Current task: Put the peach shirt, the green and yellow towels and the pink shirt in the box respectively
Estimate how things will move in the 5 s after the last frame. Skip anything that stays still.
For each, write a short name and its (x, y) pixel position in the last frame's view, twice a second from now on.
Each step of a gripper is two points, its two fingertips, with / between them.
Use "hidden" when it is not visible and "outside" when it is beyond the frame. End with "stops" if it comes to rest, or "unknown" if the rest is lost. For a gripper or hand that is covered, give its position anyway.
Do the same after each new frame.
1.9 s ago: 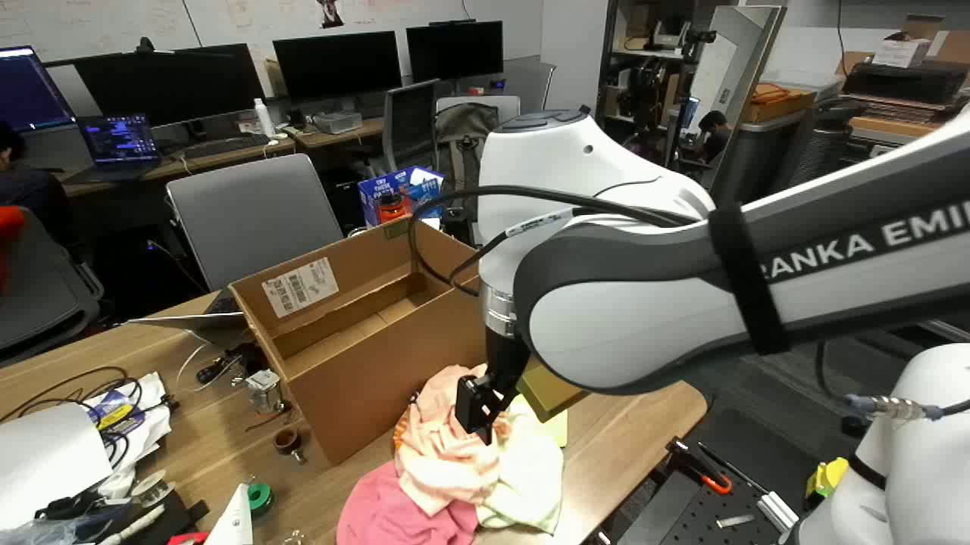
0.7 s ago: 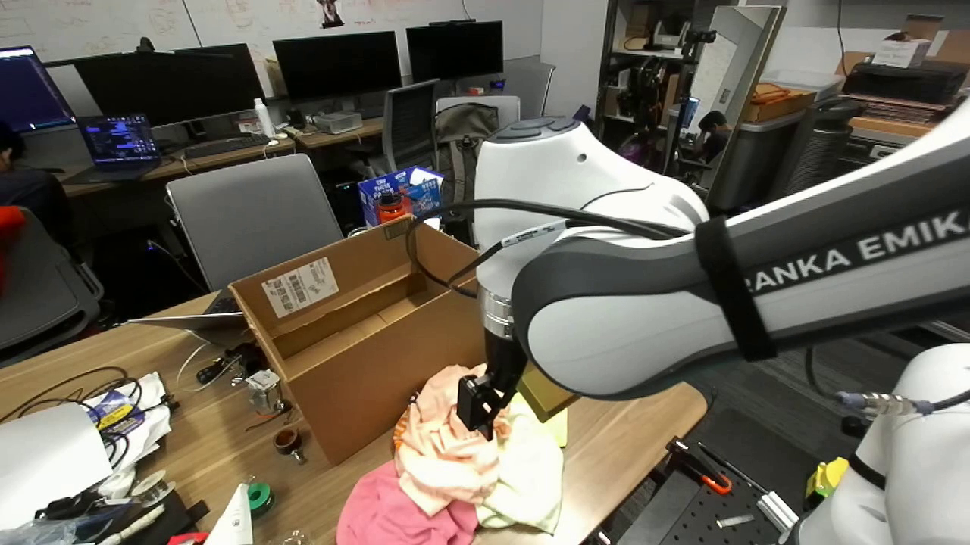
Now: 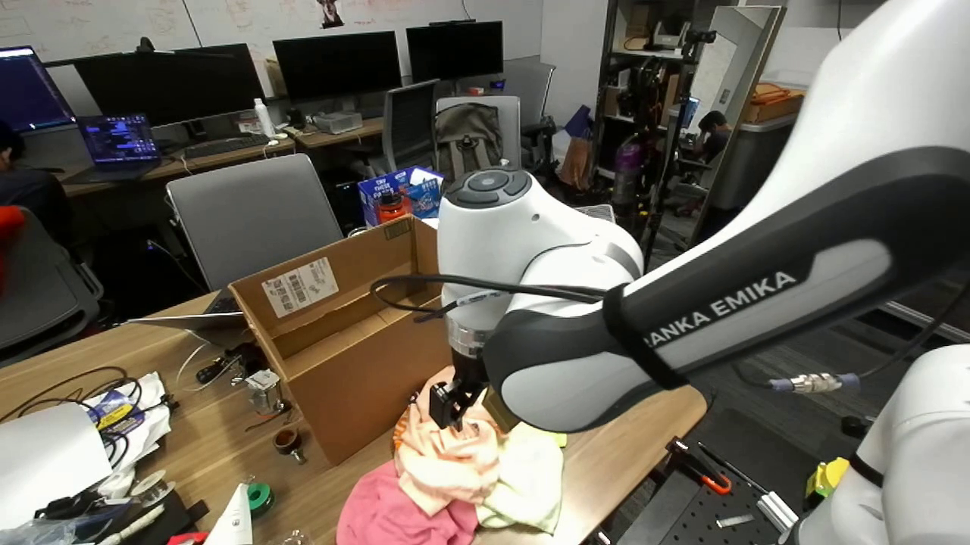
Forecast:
gripper: (505, 386)/(458, 423) (488, 391)/(445, 428) (495, 386)/(454, 418) (496, 401)/(455, 431) (493, 419)/(450, 450) (503, 412)/(461, 437) (495, 414)/(456, 440) (491, 410)/(454, 436) (492, 405)/(457, 429) (477, 407)/(458, 420) (465, 404)/(459, 408)

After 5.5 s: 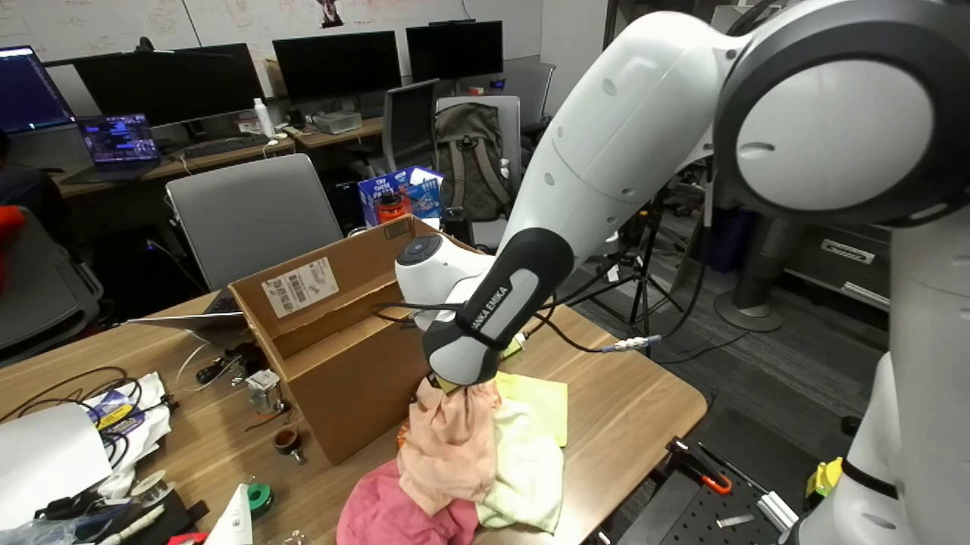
peach shirt: (449, 438) (450, 424) (445, 379) (414, 322) (387, 294) (360, 271) (332, 223) (338, 225) (362, 252) (376, 342) (376, 342)
gripper: (473, 387)/(467, 391) (475, 351)/(468, 355) (450, 304)/(442, 308) (416, 236)/(407, 241) (390, 204)/(382, 208) (363, 184)/(355, 188) (331, 125)/(322, 128) (340, 140)/(332, 142) (361, 161)/(346, 167) (378, 152)/(337, 169) (392, 174)/(346, 197)

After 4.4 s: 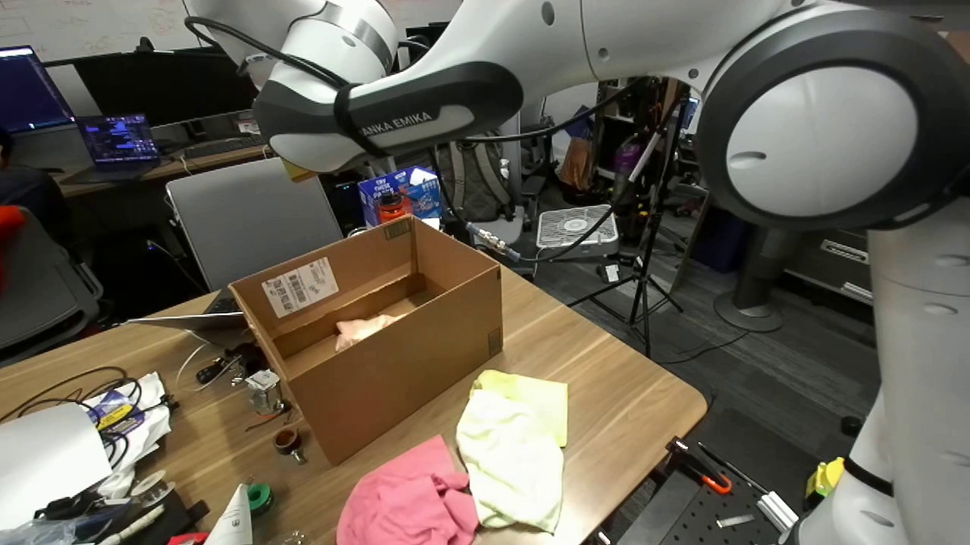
gripper: (375, 153)/(338, 168) (388, 168)/(342, 190) (418, 186)/(371, 213) (449, 210)/(401, 238) (476, 243)/(429, 269) (498, 251)/(452, 276) (495, 277)/(447, 299) (491, 335)/(440, 354) (511, 352)/(460, 371) (517, 369)/(466, 387) (518, 394)/(468, 411)

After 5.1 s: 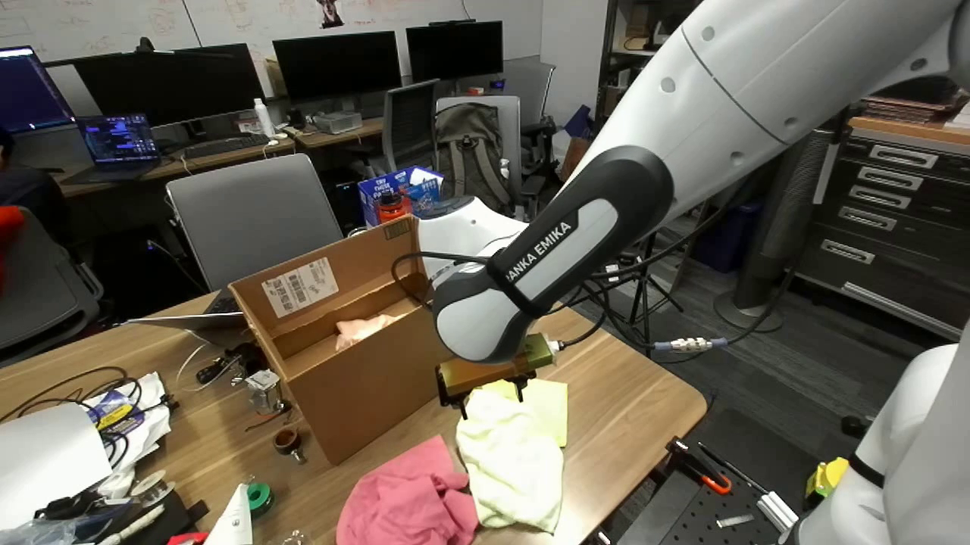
gripper: (518, 397)/(468, 414) (518, 402)/(469, 417) (512, 394)/(466, 404) (505, 399)/(461, 409) (513, 399)/(469, 408) (517, 406)/(473, 413) (516, 418)/(473, 424) (516, 426)/(473, 432) (512, 430)/(469, 436) stops

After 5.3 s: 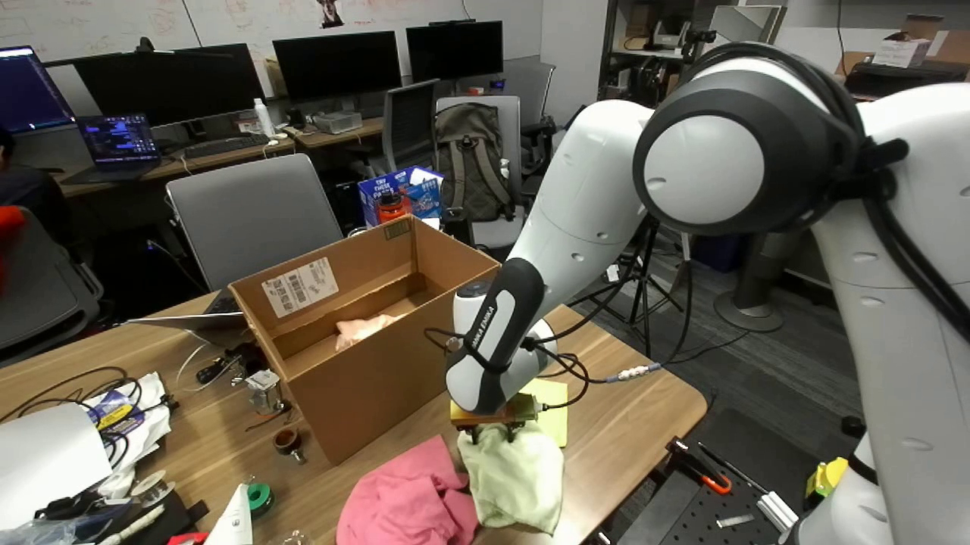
light green towel: (511, 463) (509, 462) (508, 457) (503, 440) (497, 412) (487, 386) (463, 334) (426, 263) (397, 237) (375, 245) (365, 261)
gripper: (510, 438)/(476, 441) (497, 440)/(487, 441) (493, 432)/(489, 433) (492, 409)/(488, 409) (489, 377)/(485, 378) (479, 353)/(475, 354) (450, 294)/(445, 296) (416, 218)/(410, 219) (385, 196)/(380, 197) (360, 205)/(355, 207) (344, 225)/(339, 227)

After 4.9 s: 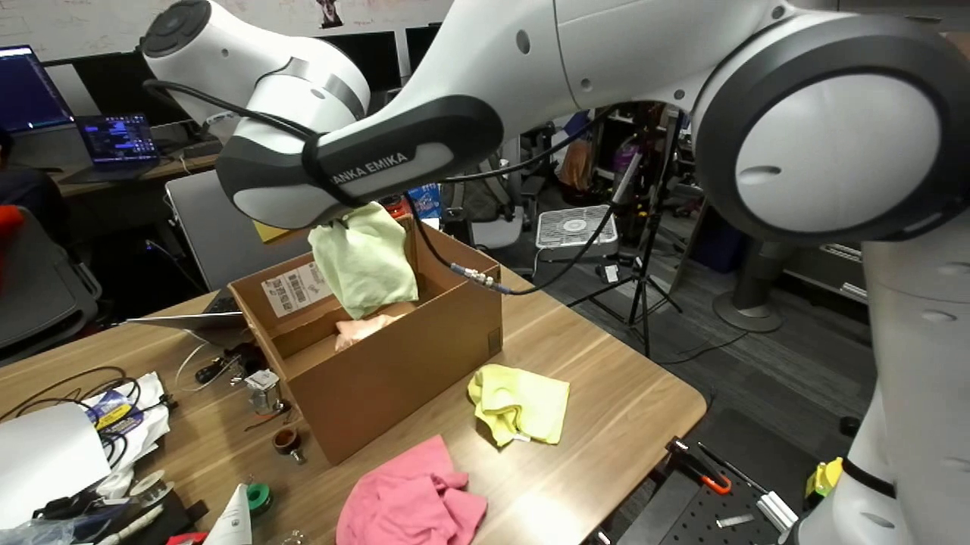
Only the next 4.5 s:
light green towel: (365, 260) (361, 263) (385, 338) stops
gripper: (345, 223)/(341, 225) (343, 228)/(337, 231) (357, 217)/(326, 233) (370, 213)/(327, 238) (384, 217)/(340, 243) (401, 227)/(354, 253) (436, 255)/(385, 279) (485, 295)/(432, 317) (503, 327)/(452, 344) (511, 341)/(462, 351)

